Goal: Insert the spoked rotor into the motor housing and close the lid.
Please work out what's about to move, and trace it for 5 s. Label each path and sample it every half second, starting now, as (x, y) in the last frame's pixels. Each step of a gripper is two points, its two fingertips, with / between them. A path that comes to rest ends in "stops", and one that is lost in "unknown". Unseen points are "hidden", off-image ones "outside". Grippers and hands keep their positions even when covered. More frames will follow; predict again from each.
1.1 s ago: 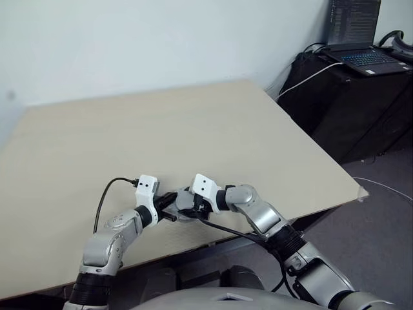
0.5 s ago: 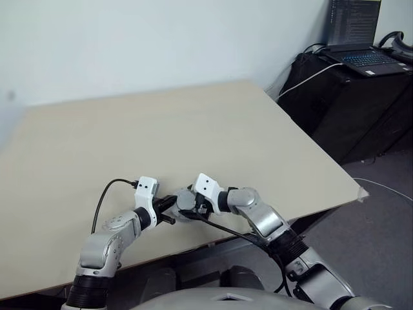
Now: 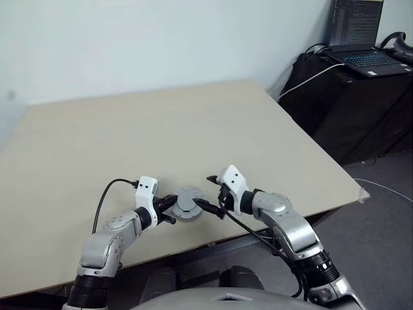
grey round lid: (188, 202) (188, 202) (187, 202) (185, 203) (182, 205) (180, 207) (179, 208) (180, 207) (184, 197) (187, 182) (178, 188)
grey round motor housing: (188, 205) (188, 205) (187, 206) (185, 207) (182, 208) (180, 210) (179, 211) (180, 210) (184, 200) (187, 185) (179, 192)
left gripper: (178, 196)/(181, 206) (178, 195)/(181, 206) (178, 195)/(180, 206) (176, 195)/(179, 206) (173, 195)/(176, 207) (172, 195)/(175, 206) (171, 194)/(174, 206) (169, 188)/(170, 199) (164, 184)/(164, 195) (162, 194)/(164, 207) (166, 195)/(170, 208)
right gripper: (192, 200)/(206, 178) (195, 199)/(210, 197) (191, 199)/(199, 205) (186, 200)/(193, 207) (182, 202)/(189, 210) (182, 206)/(188, 214) (185, 210)/(188, 215) (187, 210)/(190, 215) (191, 200)/(194, 206) (194, 185)/(197, 192) (186, 191)/(190, 198)

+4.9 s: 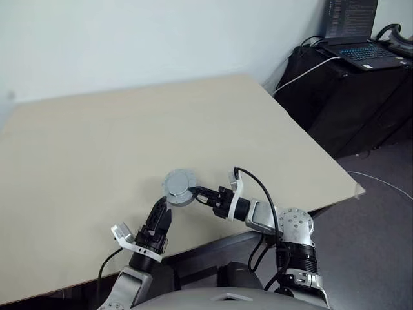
grey round lid: (179, 185) (172, 200) (171, 199) (168, 199) (153, 198) (123, 175) (126, 162) (128, 164) (126, 168) stops
grey round motor housing: (180, 189) (173, 204) (171, 203) (168, 203) (154, 201) (124, 178) (127, 164) (129, 166) (127, 171) stops
left gripper: (165, 196)/(170, 209) (168, 191)/(171, 203) (168, 192)/(170, 204) (166, 194)/(168, 204) (152, 193)/(154, 203) (122, 170)/(125, 179) (126, 155)/(128, 165) (127, 157)/(129, 167) (126, 168)/(124, 180) (145, 197)/(125, 205) (158, 196)/(130, 194)
right gripper: (188, 189)/(191, 196) (181, 203)/(185, 209) (180, 200)/(186, 207) (180, 194)/(188, 201) (187, 212)/(202, 201) (194, 201)/(209, 180) (199, 206)/(216, 187) (201, 208)/(218, 189) (200, 208)/(218, 188) (206, 204)/(225, 187) (232, 194)/(258, 185)

